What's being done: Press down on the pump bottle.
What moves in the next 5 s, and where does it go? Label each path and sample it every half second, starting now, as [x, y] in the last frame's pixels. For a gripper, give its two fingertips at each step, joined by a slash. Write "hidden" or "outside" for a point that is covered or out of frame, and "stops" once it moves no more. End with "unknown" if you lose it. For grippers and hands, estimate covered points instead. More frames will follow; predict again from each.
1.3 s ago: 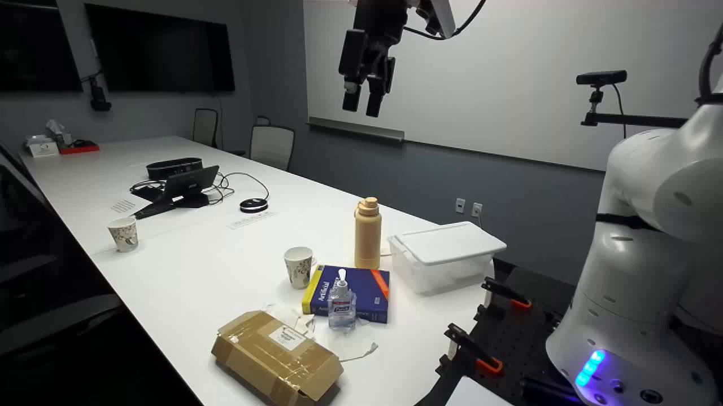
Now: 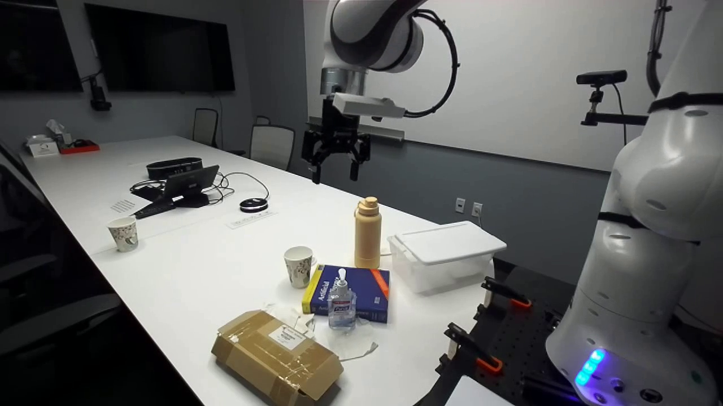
gripper: [351, 180]/[317, 182] [340, 213]/[307, 216] [342, 235]/[318, 238] [336, 251]/[332, 251] [341, 259]/[341, 259] [345, 266]/[345, 266] [346, 270]/[345, 270] stops

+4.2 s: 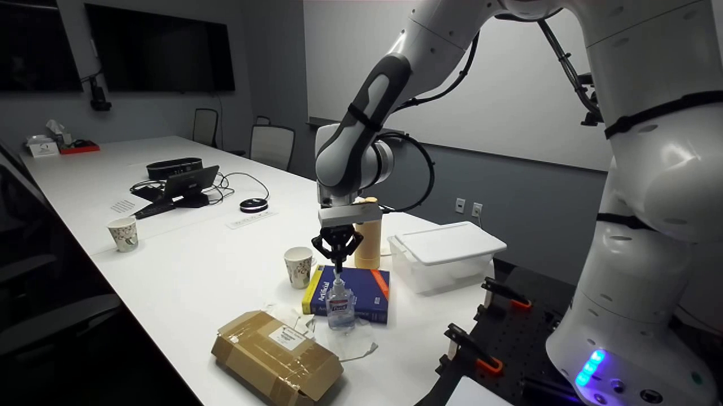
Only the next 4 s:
gripper: [339, 270]/[339, 270] [340, 271]/[339, 271] [343, 274]/[343, 274] [343, 275]/[343, 275] [343, 275]/[343, 275] [342, 272]/[342, 273] [339, 262]/[338, 262] [329, 225]/[322, 226] [334, 193]/[306, 196]

